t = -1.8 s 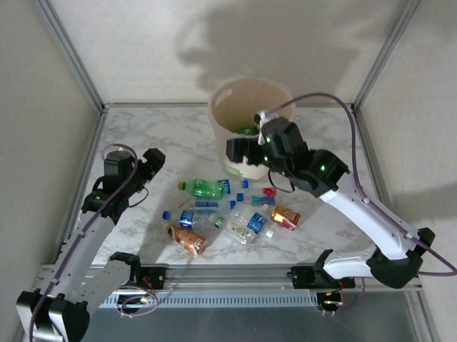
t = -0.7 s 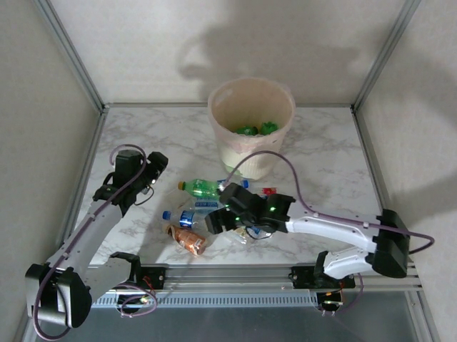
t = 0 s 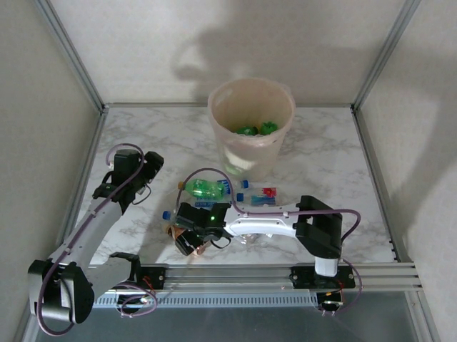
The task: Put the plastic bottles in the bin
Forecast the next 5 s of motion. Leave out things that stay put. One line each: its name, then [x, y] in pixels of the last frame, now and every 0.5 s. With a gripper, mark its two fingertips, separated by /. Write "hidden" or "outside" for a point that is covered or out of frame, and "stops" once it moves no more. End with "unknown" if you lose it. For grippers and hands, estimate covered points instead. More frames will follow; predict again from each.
brown coffee bottle: [186, 239] [186, 240] [186, 240] [198, 208] [218, 154] [239, 101] [245, 102] [247, 118] [248, 124] stops
robot's left gripper: [145, 177]/[157, 159] [140, 176]/[152, 158] [139, 177]/[151, 159] [138, 177]/[150, 158] [137, 173]/[149, 155] [154, 175]/[166, 158] [167, 183]/[179, 165] [181, 184]/[194, 168] [178, 178]/[189, 165] [175, 182]/[189, 168] [154, 174]/[167, 155]
robot's right gripper: [184, 246]/[201, 231] [186, 255]/[202, 239] [189, 252]/[200, 241] [179, 240]/[192, 228] [195, 159]/[213, 151] [236, 104]/[255, 105] [235, 108]/[262, 109] [228, 136]/[255, 134] [231, 144]/[257, 143] [228, 150]/[254, 149] [199, 188]/[222, 177]

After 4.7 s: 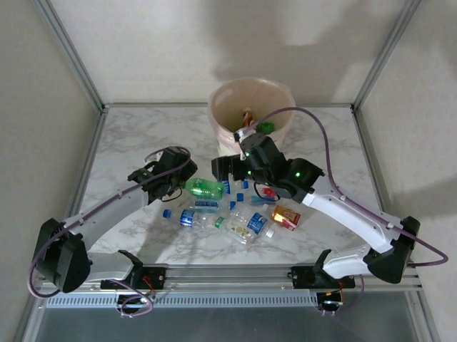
brown coffee bottle: [248, 124] [248, 124] [248, 124] [248, 124] [248, 124] [248, 124] [248, 124] [248, 124] [249, 125] [255, 130] [255, 130]
green bottle with yellow cap: [203, 189] [203, 189] [203, 189] [203, 188] [202, 187] [200, 171] [210, 147] [229, 122] [242, 111] [241, 130] [241, 130]
robot's left gripper: [174, 181]/[189, 166] [144, 171]/[158, 152] [143, 176]/[157, 157] [144, 174]/[158, 156] [144, 174]/[158, 156] [145, 173]/[158, 156] [144, 173]/[157, 156] [145, 176]/[158, 159] [147, 177]/[160, 160] [151, 177]/[166, 161] [158, 176]/[173, 161]
robot's right gripper: [216, 164]/[241, 159] [196, 197]/[218, 183] [187, 195]/[206, 178] [191, 193]/[207, 179] [194, 191]/[206, 180] [189, 175]/[204, 165] [197, 118]/[217, 114] [240, 82]/[259, 85] [229, 98]/[251, 102] [242, 96]/[267, 101] [274, 149]/[302, 153]

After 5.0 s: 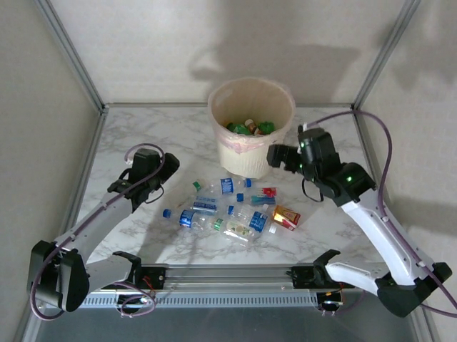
bottle with gold and red label: [283, 216] [283, 216] [283, 217] [287, 221] [292, 223] [296, 225] [298, 216] [302, 192] [298, 140] [274, 108] [267, 122]
robot's left gripper: [158, 176]/[173, 161] [161, 174]/[175, 159] [160, 173]/[175, 158] [161, 172]/[175, 158] [161, 172]/[175, 157] [160, 174]/[175, 159] [161, 174]/[175, 160] [161, 175]/[175, 160] [160, 175]/[175, 160] [156, 179]/[174, 165] [158, 180]/[179, 169]
robot's right gripper: [274, 151]/[302, 155] [274, 203]/[300, 208] [270, 207]/[296, 213] [277, 207]/[301, 217] [282, 212]/[306, 224] [284, 222]/[304, 233] [288, 223]/[300, 231] [295, 191]/[308, 199] [291, 120]/[305, 128] [265, 93]/[280, 97] [258, 98]/[281, 103]

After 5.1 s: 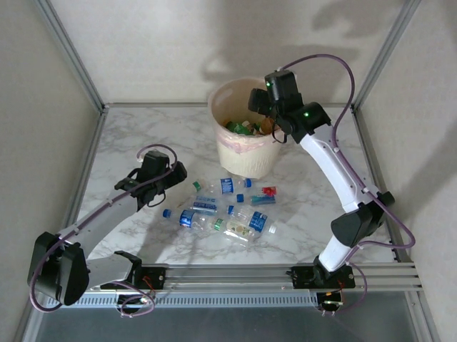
clear bottle with green cap: [178, 195] [178, 195] [177, 195] [177, 195] [172, 193] [165, 193] [169, 194] [171, 183] [170, 160] [184, 141] [209, 123]
robot's left gripper: [159, 180]/[180, 170] [165, 183]/[188, 177] [166, 184]/[191, 181] [170, 187]/[195, 187] [167, 187]/[191, 187] [156, 187]/[180, 181] [162, 192]/[182, 188] [165, 192]/[181, 188] [165, 177]/[179, 173] [166, 122]/[182, 114] [215, 83]/[231, 76]
robot's right gripper: [258, 98]/[282, 104] [274, 112]/[300, 120] [274, 138]/[298, 147] [272, 143]/[296, 152] [273, 144]/[297, 153] [273, 145]/[298, 154] [273, 147]/[297, 156] [273, 147]/[296, 156] [274, 147]/[296, 156] [277, 145]/[300, 155] [281, 150]/[303, 160]

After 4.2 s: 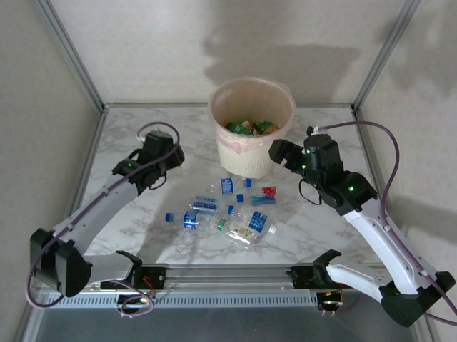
clear bottle with green cap: [170, 151] [194, 133] [218, 116] [238, 104] [240, 111] [239, 115] stops
robot's left gripper: [161, 158]/[176, 151] [180, 98]/[196, 90] [229, 88]/[245, 82] [231, 100]/[249, 95] [227, 96]/[254, 92] [163, 123]/[187, 113] [159, 157]/[177, 144] [159, 161]/[176, 148] [158, 163]/[175, 150] [158, 163]/[174, 150] [156, 167]/[172, 153]
robot's right gripper: [275, 146]/[298, 155] [278, 146]/[300, 156] [284, 152]/[305, 162] [284, 155]/[306, 165] [282, 156]/[305, 165] [253, 193]/[276, 194] [224, 232]/[247, 222] [221, 232]/[243, 220] [219, 240]/[239, 228] [221, 241]/[240, 228] [225, 242]/[238, 232]

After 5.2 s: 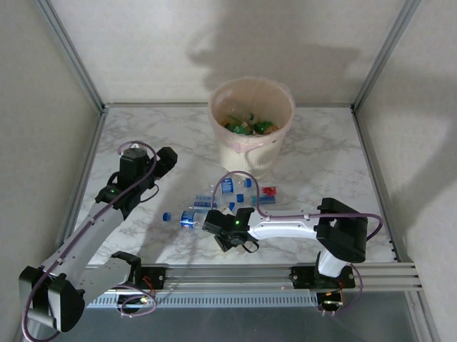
clear tea bottle with green neck band: [228, 231] [219, 201] [210, 171] [226, 139] [258, 106] [253, 112] [245, 121] stops
robot's left gripper: [155, 167]/[171, 153] [158, 167]/[173, 154] [161, 168]/[175, 155] [163, 168]/[177, 155] [164, 169]/[178, 156] stops
robot's right gripper: [225, 241]/[238, 232] [217, 227]/[230, 219] [202, 197]/[217, 189] [215, 111]/[233, 109] [256, 99]/[272, 102] [255, 102]/[278, 105] [255, 137]/[282, 137] [244, 207]/[269, 203] [240, 215]/[264, 212] [235, 225]/[259, 220] [236, 232]/[254, 227]

